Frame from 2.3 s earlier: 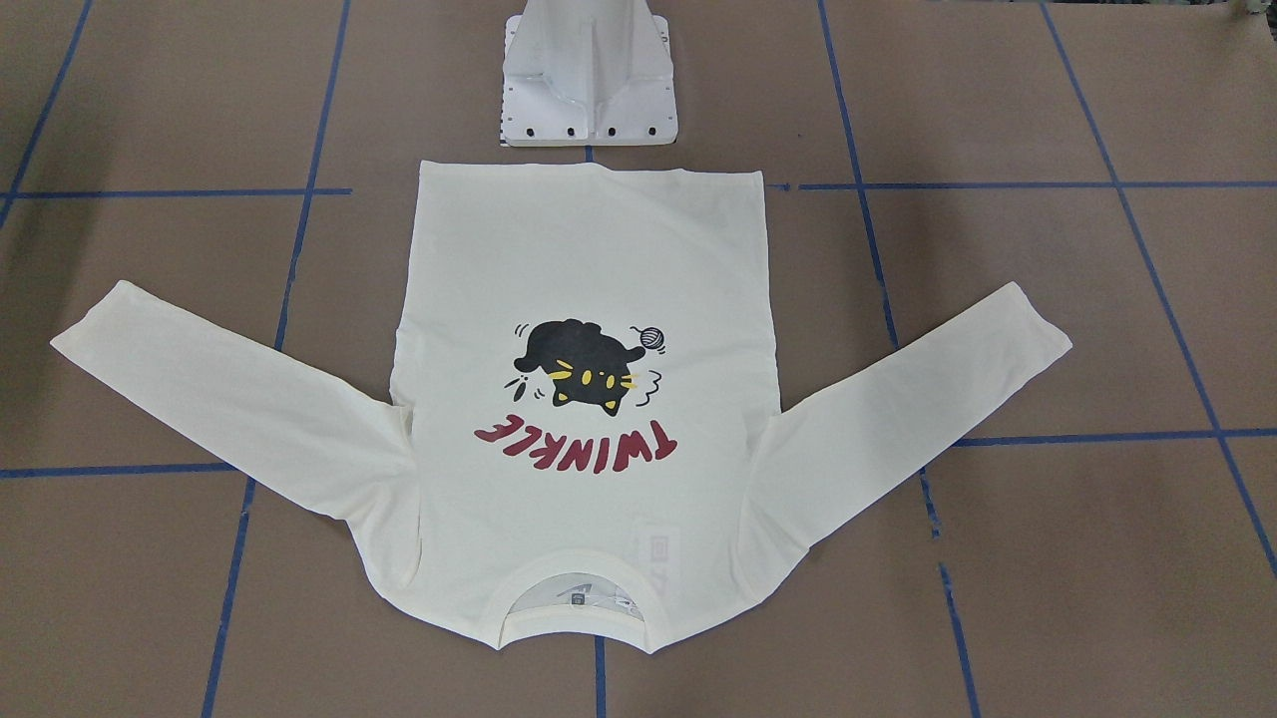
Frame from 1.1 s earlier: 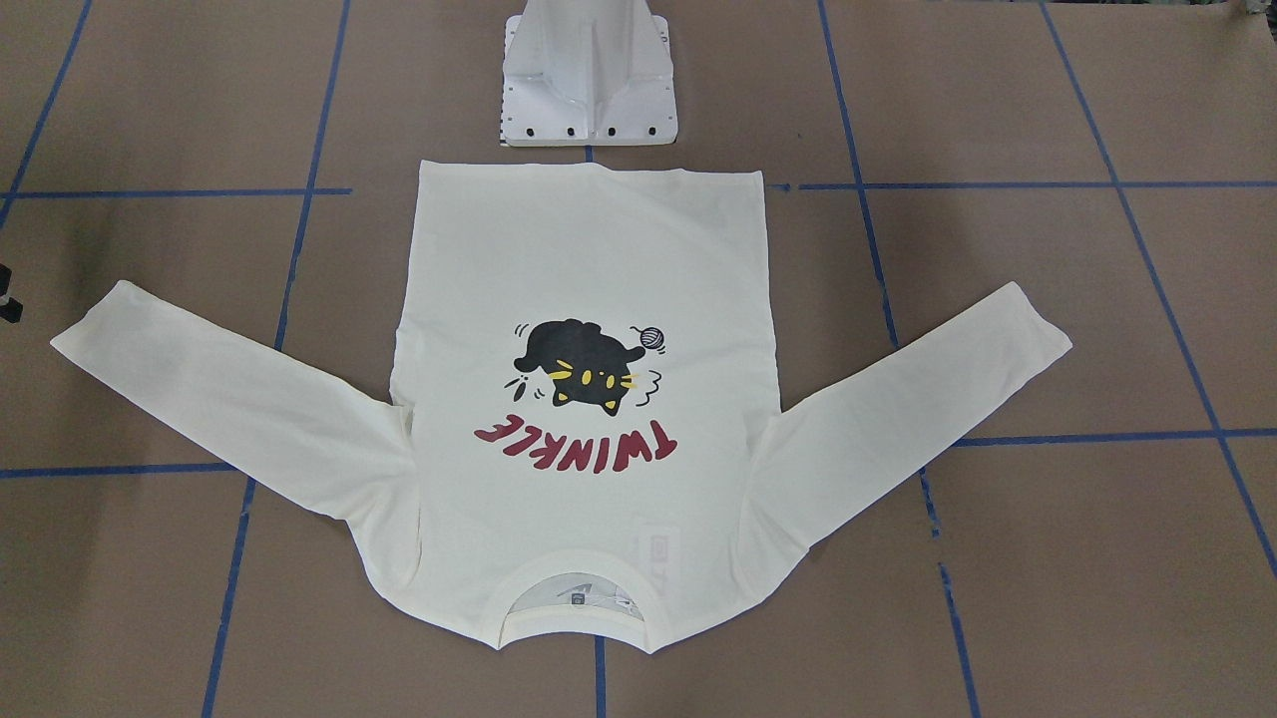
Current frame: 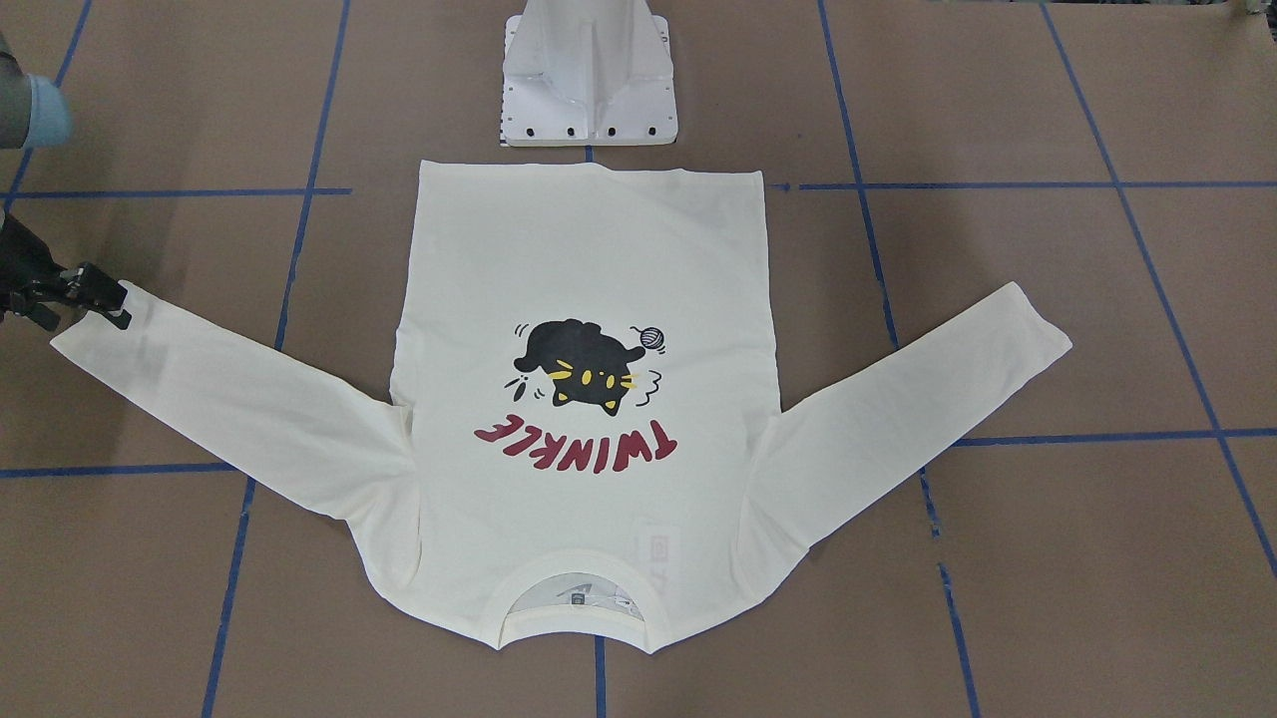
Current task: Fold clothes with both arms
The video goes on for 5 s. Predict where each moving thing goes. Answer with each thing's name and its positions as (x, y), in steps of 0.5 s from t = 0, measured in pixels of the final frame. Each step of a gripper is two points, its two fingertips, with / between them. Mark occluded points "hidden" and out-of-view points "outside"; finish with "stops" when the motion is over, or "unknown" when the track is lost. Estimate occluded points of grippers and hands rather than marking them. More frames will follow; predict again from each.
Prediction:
white long-sleeve cat shirt: (577, 403) (577, 403) (577, 403) (577, 403) (581, 404) (584, 405) (605, 405) (625, 405) stops
robot's right gripper: (126, 325)/(60, 326) (121, 326)/(54, 326) (121, 327)/(63, 327) (117, 329)/(89, 329) (118, 324)/(116, 324) (204, 339)/(202, 339) (386, 423)/(384, 424) (626, 458)/(623, 458) (706, 430)/(704, 431) (794, 438)/(760, 446) (800, 439)/(719, 454)

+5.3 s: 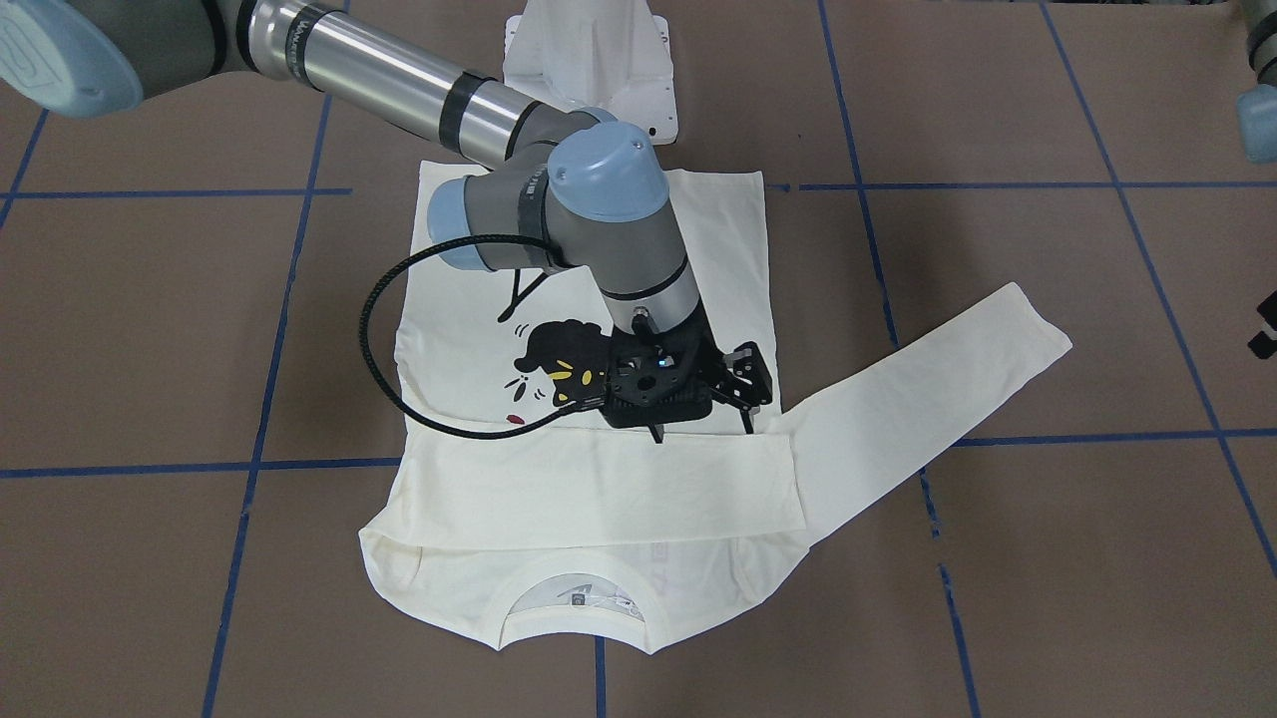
robot's left gripper: outside/(1260, 353) (1159, 342)/(1103, 354) (1085, 324)/(1035, 340) (1070, 320)/(1020, 337) (1067, 319)/(1018, 336) (1054, 324)/(1018, 336) (1047, 327)/(1022, 335) (1049, 325)/(1021, 335) (1030, 328)/(1028, 329) (994, 313)/(992, 314) (868, 338)/(866, 339)
robot's right gripper: (747, 430)/(665, 439) (548, 412)/(466, 421) (375, 387)/(290, 401) (357, 382)/(272, 397) (357, 380)/(272, 395) (358, 377)/(273, 392) (360, 376)/(275, 392) (361, 375)/(276, 391) (359, 375)/(274, 390) (328, 365)/(245, 377) (257, 338)/(176, 342)

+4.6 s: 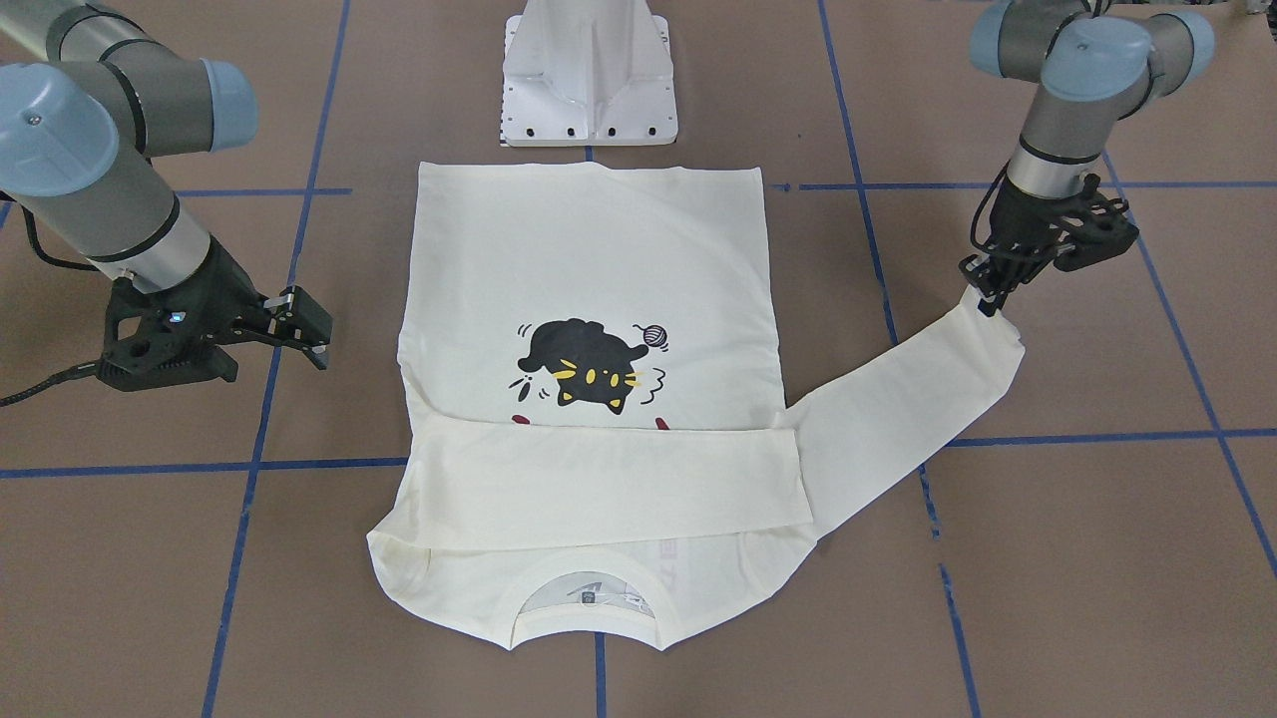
white long-sleeve cat shirt: (623, 403) (610, 404) (599, 404) (590, 403) stops
robot's left gripper: (984, 315)/(982, 316) (847, 337)/(845, 337) (633, 337)/(630, 337) (536, 410)/(533, 411) (446, 425)/(433, 426) (489, 426)/(410, 424) (607, 402)/(529, 396) (765, 298)/(688, 284) (795, 253)/(714, 236) (795, 247)/(713, 229) (794, 243)/(713, 224)
robot's right gripper: (321, 362)/(238, 374) (248, 335)/(168, 337) (225, 319)/(146, 320) (230, 320)/(151, 321) (235, 322)/(156, 322) (264, 320)/(186, 323) (396, 294)/(328, 292) (450, 223)/(389, 218) (458, 185)/(401, 179) (462, 177)/(406, 171) (446, 177)/(426, 175)

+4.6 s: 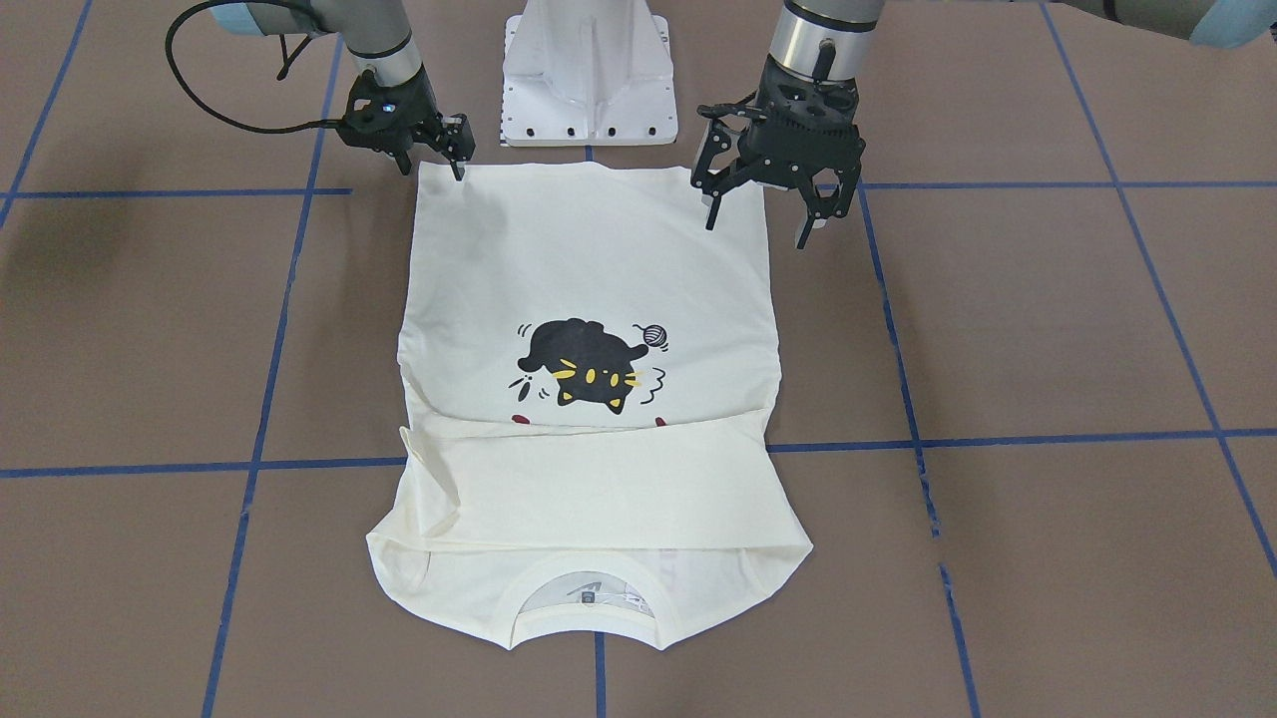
white long-sleeve cat shirt: (589, 403) (589, 403) (589, 402) (589, 400) (589, 399) (589, 399) (589, 399) (589, 396) (590, 388) (590, 380) (587, 356)
robot's left gripper: (795, 246)/(713, 228) (794, 243)/(713, 224) (800, 245)/(720, 229) (803, 219)/(740, 222) (769, 183)/(715, 192) (771, 178)/(724, 190) (769, 178)/(733, 188) (769, 178)/(740, 186) (760, 180)/(754, 182) (762, 155)/(761, 155) (752, 106)/(751, 106)
robot's right gripper: (461, 177)/(408, 171) (443, 176)/(429, 175) (440, 171)/(439, 170) (445, 158)/(443, 158) (446, 158)/(444, 158) (448, 158)/(446, 158) (448, 158)/(446, 158) (447, 159)/(446, 158) (446, 160)/(444, 160) (433, 156)/(431, 156) (407, 112)/(406, 112)

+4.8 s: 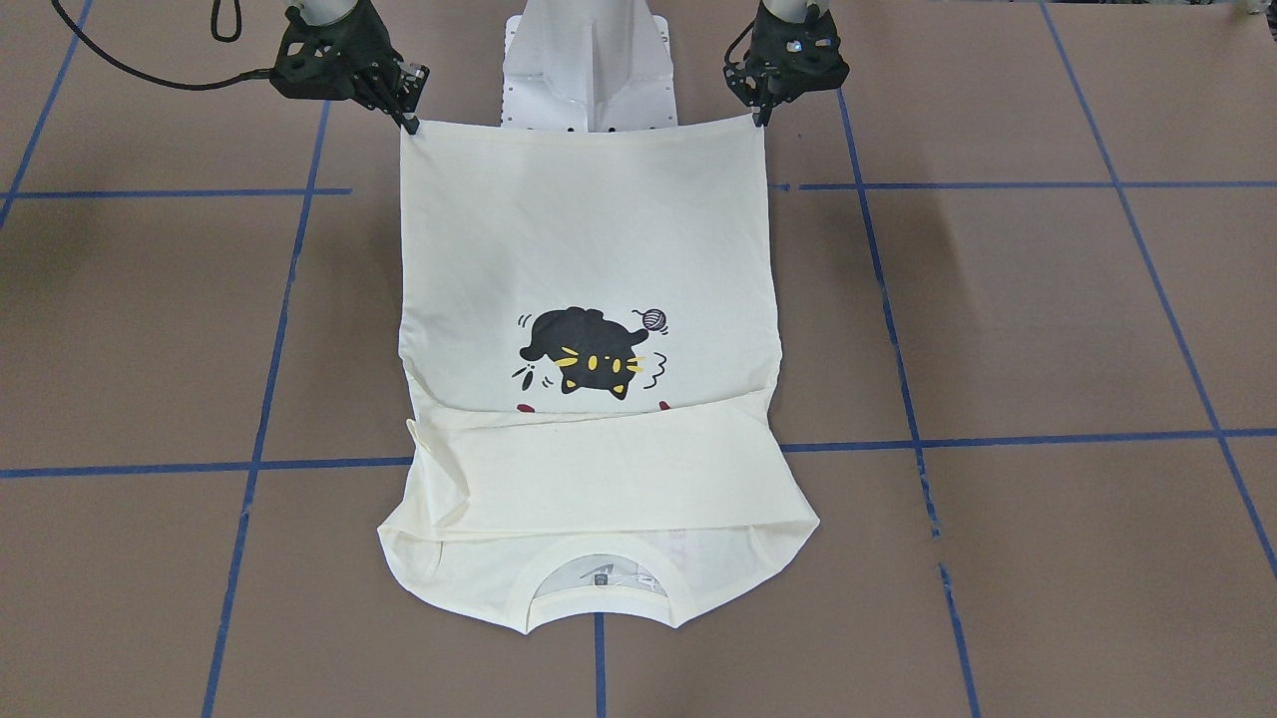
white long-sleeve cat shirt: (591, 375) (579, 315) (567, 255) (570, 290) (573, 324) (574, 349) (573, 361) (573, 366) (575, 367) stops
robot's left gripper: (759, 124)/(758, 124) (739, 52)/(738, 52) (733, 16)/(732, 16) (747, 73)/(746, 73) (765, 156)/(764, 156) (793, 222)/(792, 222) (801, 306)/(799, 306) (807, 365)/(806, 365) (790, 413)/(789, 413) (790, 424)/(789, 424) (801, 426)/(791, 429)
robot's right gripper: (414, 130)/(412, 130) (384, 52)/(382, 52) (379, 32)/(377, 32) (398, 122)/(396, 122) (368, 224)/(366, 224) (371, 283)/(369, 283) (354, 359)/(352, 359) (372, 414)/(370, 414) (392, 444)/(390, 444) (391, 462)/(389, 462) (389, 464)/(373, 462)

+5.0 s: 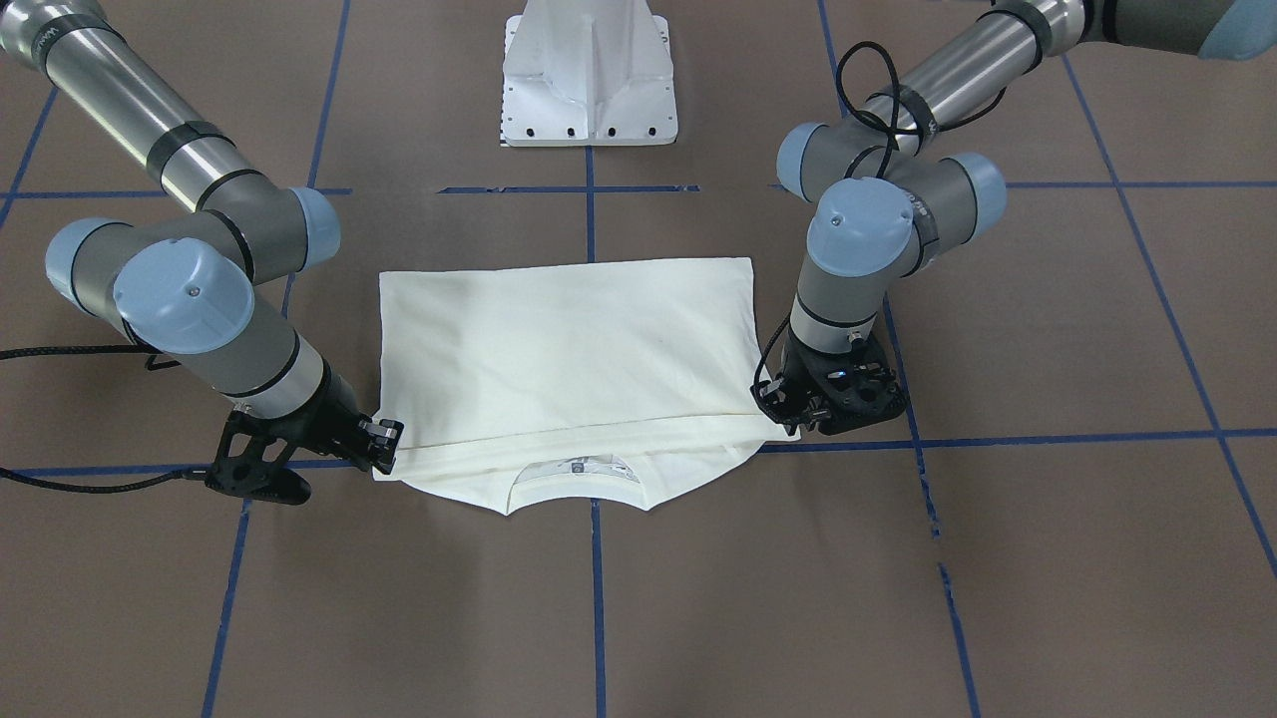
white long-sleeve cat shirt: (573, 377) (573, 377) (573, 377) (572, 376) (565, 372) (530, 337) (479, 282) (473, 271) stops
robot's left gripper: (800, 427)/(792, 429) (825, 391)/(759, 403) (827, 353)/(754, 364) (828, 351)/(755, 362) (827, 350)/(754, 361) (825, 349)/(752, 360) (806, 335)/(734, 346) (775, 312)/(705, 320) (718, 250)/(663, 264) (697, 226)/(652, 243) (690, 221)/(650, 237)
robot's right gripper: (389, 465)/(373, 463) (383, 389)/(323, 385) (399, 294)/(336, 294) (422, 281)/(366, 282) (403, 282)/(395, 283) (370, 220)/(368, 220) (374, 119)/(369, 119) (402, 128)/(360, 130) (398, 171)/(338, 177) (402, 179)/(343, 186) (403, 179)/(344, 187)

